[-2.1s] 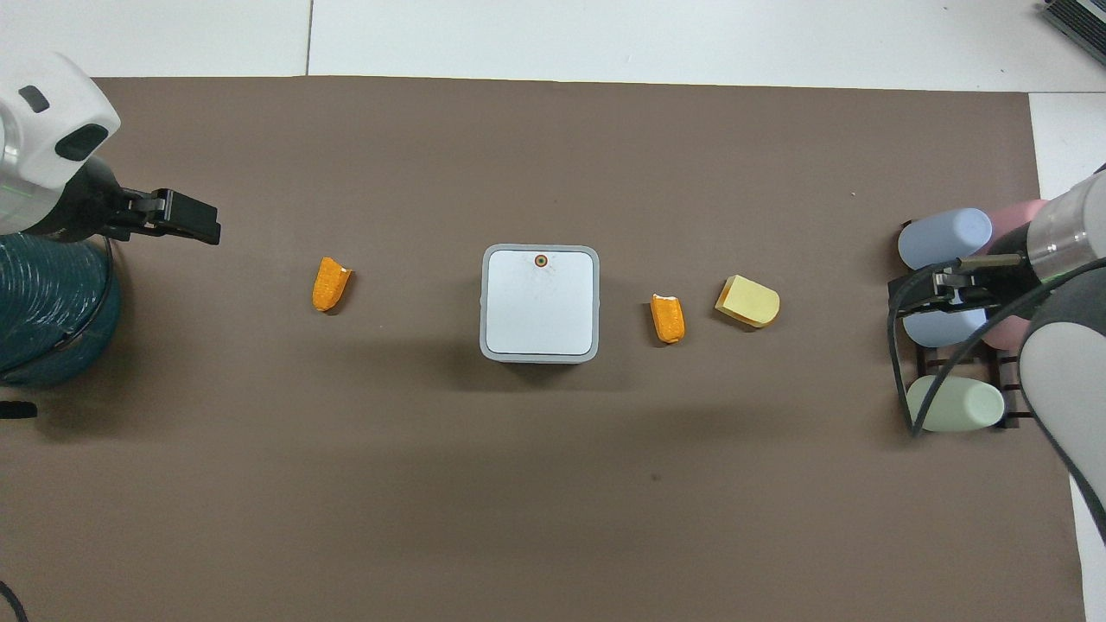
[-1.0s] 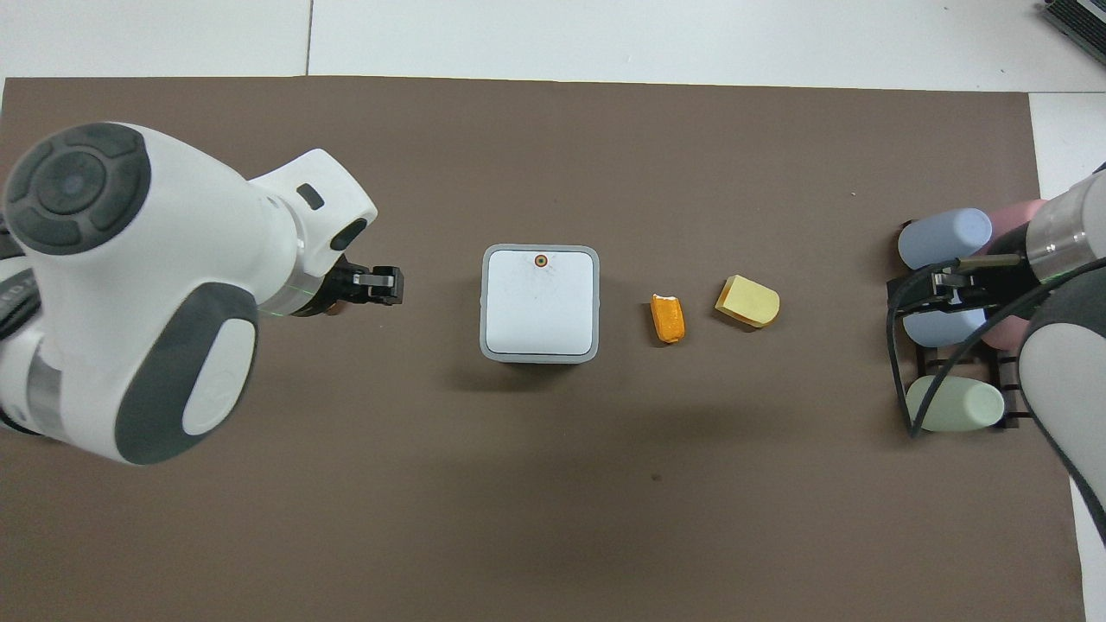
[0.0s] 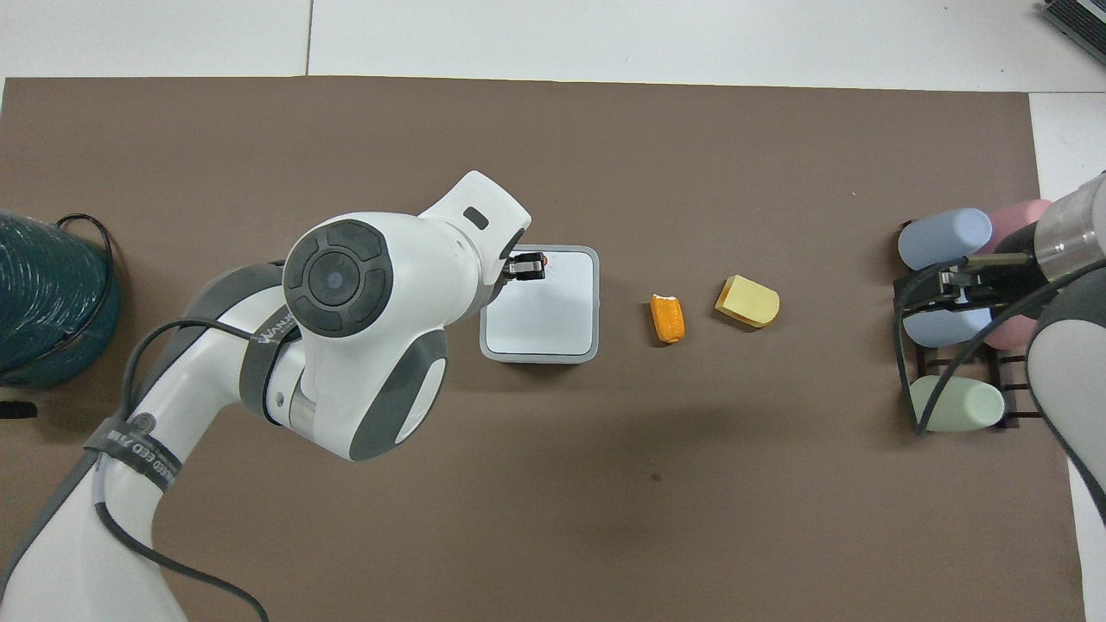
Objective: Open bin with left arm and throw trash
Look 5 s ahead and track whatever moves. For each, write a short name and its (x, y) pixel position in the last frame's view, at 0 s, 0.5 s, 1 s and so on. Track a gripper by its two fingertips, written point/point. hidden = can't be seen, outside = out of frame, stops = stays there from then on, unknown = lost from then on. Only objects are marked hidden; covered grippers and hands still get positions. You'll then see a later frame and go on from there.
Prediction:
white bin lid: (539, 302) (539, 302) (539, 302) (539, 318) (539, 342) stops
orange foam piece: hidden (330, 283) (330, 283) (330, 283) hidden (330, 283) (330, 283) (330, 283) (327, 287) (341, 276) (411, 282)
yellow sponge piece: (748, 301) (748, 301) (748, 301) (748, 301) (748, 301) (748, 301) (748, 301) (748, 301) (748, 301) (755, 273) (763, 242)
robot's left gripper: (512, 265)/(499, 266) (548, 268)/(536, 270) (551, 266)/(539, 267) (541, 264)/(527, 266) (435, 222)/(419, 223) (336, 216)/(319, 215) (344, 247)/(302, 240) (338, 276)/(297, 262) (339, 287)/(312, 278) (338, 268)/(316, 261) (431, 281)/(404, 280)
robot's right gripper: (990, 309)/(901, 308) (992, 309)/(903, 307) (983, 296)/(894, 296) (974, 289)/(887, 288) (925, 286)/(846, 287) (853, 281)/(784, 282) (813, 287)/(752, 288) (785, 306)/(729, 308) (758, 307)/(748, 307) (766, 281)/(762, 281) (765, 247)/(760, 246)

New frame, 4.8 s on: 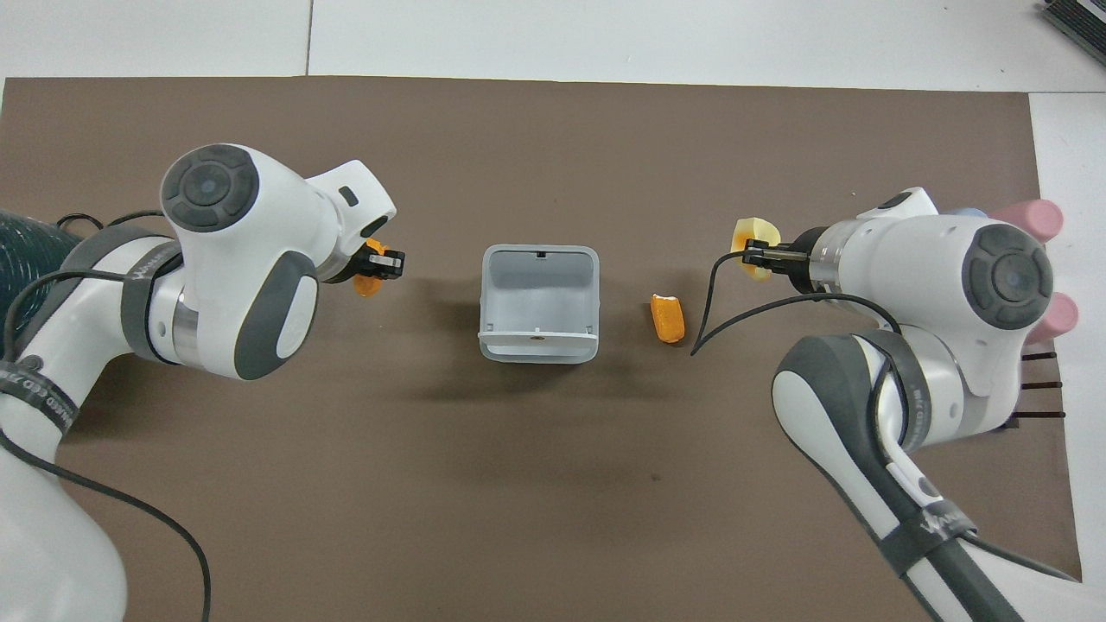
orange foam piece: (370, 268) (473, 305) (536, 308) (531, 309) (528, 309) (527, 309) (527, 310) (520, 327) stops
yellow sponge piece: (757, 247) (773, 234) (781, 240) (770, 237) (670, 233) (582, 247) (513, 293) (560, 328) stops
robot's left gripper: (385, 269)/(360, 266) (481, 301)/(454, 302) (538, 308)/(511, 313) (561, 290)/(491, 305) (473, 255)/(397, 270) (294, 248)/(217, 245) (230, 251)/(144, 240) (231, 250)/(144, 238) (230, 248)/(143, 238) (230, 243)/(142, 234) (230, 238)/(142, 230)
robot's right gripper: (762, 258)/(757, 257) (780, 246)/(775, 245) (787, 254)/(782, 253) (776, 251)/(772, 250) (679, 241)/(674, 239) (577, 270)/(572, 268) (564, 291)/(534, 285) (595, 285)/(537, 274) (691, 268)/(627, 269) (699, 283)/(637, 284) (702, 299)/(643, 303)

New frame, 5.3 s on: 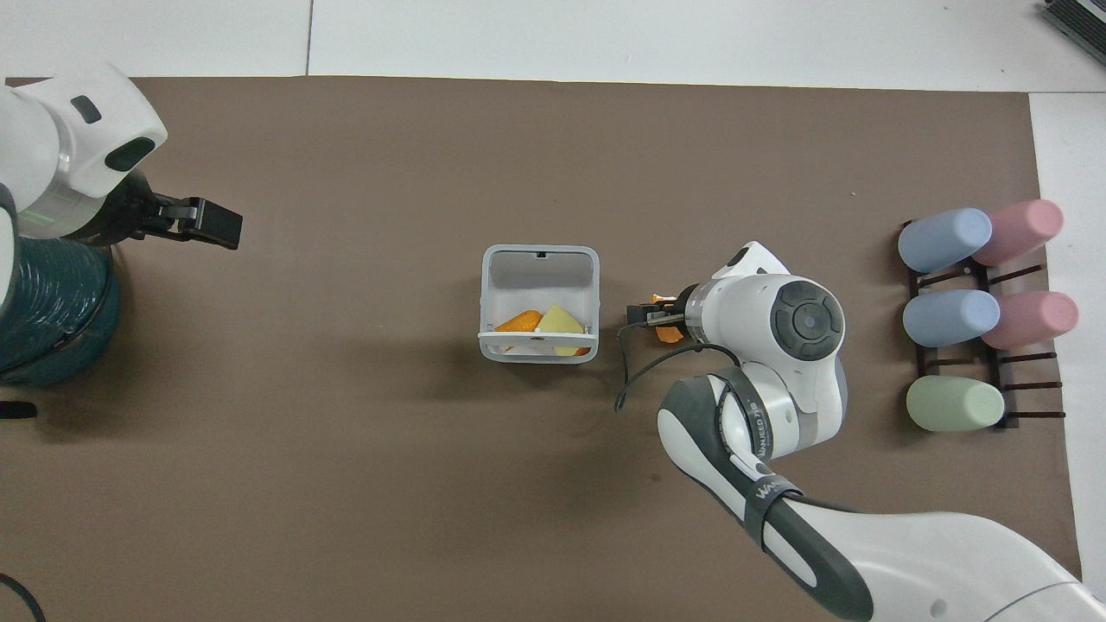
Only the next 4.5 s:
orange foam piece: (667, 318) (673, 315) (672, 291) (624, 271) (564, 289) (537, 299) (529, 290) stops
robot's right gripper: (696, 307)/(639, 312) (681, 310)/(656, 313) (690, 292)/(663, 293) (653, 255)/(625, 251) (573, 275)/(543, 269) (593, 277)/(525, 265) (753, 278)/(678, 269) (911, 285)/(825, 271) (987, 296)/(892, 282) (999, 294)/(904, 280)

